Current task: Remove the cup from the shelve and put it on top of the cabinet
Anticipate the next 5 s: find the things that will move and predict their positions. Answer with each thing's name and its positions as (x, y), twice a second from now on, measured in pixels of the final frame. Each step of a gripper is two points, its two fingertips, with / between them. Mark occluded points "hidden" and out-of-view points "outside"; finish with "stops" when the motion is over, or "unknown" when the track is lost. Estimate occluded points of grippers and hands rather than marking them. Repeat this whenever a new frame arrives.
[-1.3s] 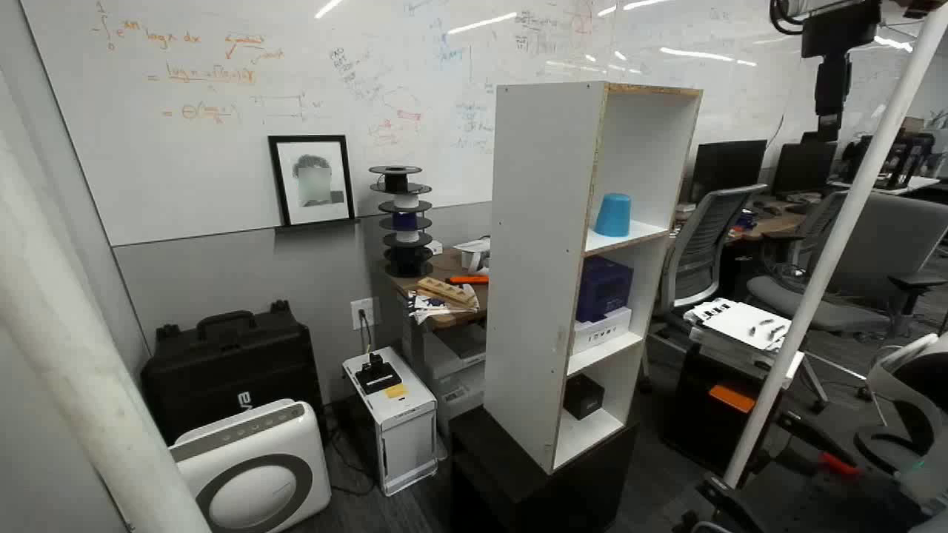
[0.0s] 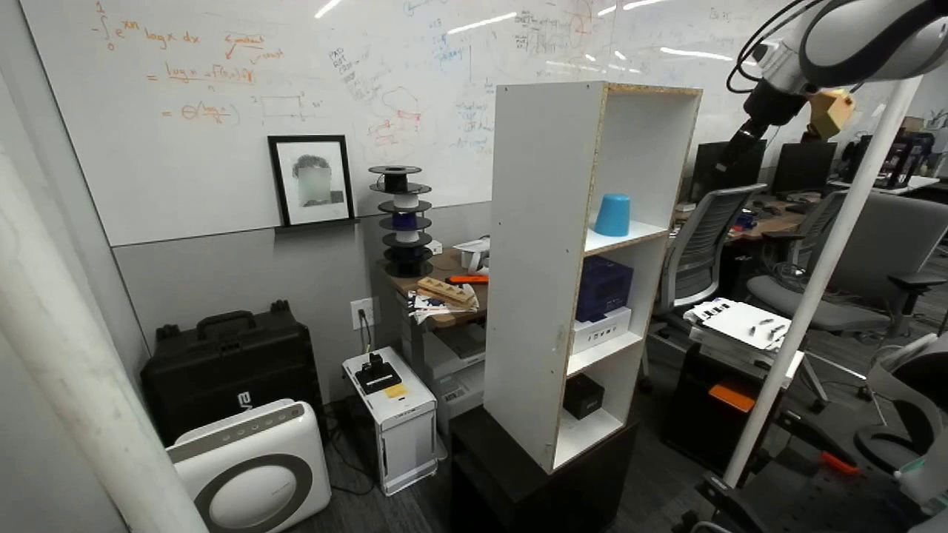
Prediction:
blue plastic cup: (613, 215) (613, 215) (613, 215) (613, 215) (611, 215) (609, 214) (609, 213) (617, 217) (656, 221) (722, 193) (796, 85)
gripper: (730, 163)/(713, 180) (675, 193)/(660, 202) (672, 198)/(659, 206) (656, 201)/(642, 208) (640, 199)/(624, 207) (620, 204)/(605, 209) (616, 203)/(603, 209) (623, 207)/(610, 210) (659, 214)/(645, 216) (728, 183)/(711, 190) (802, 76)/(785, 82)

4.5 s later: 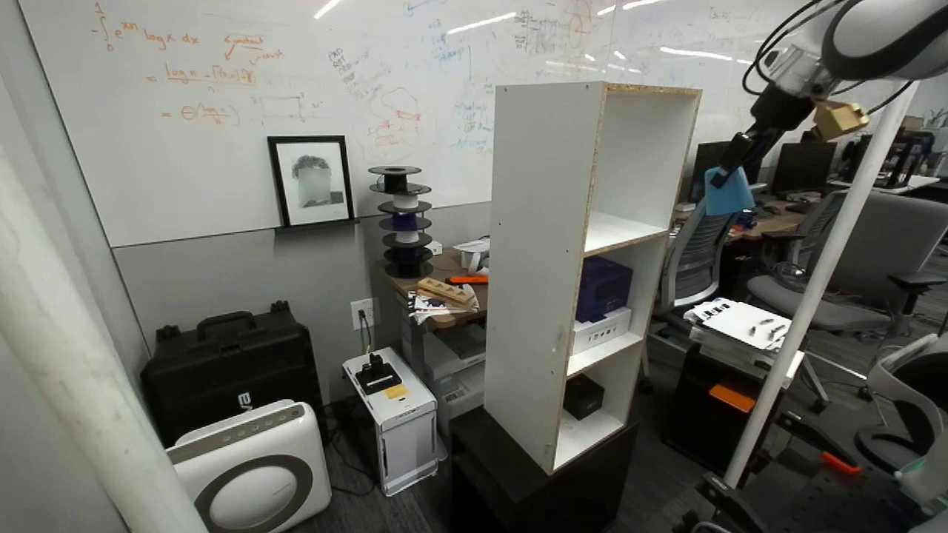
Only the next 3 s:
blue plastic cup: (727, 191) (801, 77) (775, 36) (719, 36) (679, 54) (668, 65) (668, 65)
gripper: (732, 179)/(716, 185) (808, 67)/(790, 74) outside/(791, 1) (725, 35)/(705, 31) (687, 46)/(667, 41) (703, 51)/(678, 45) (719, 108)/(700, 102)

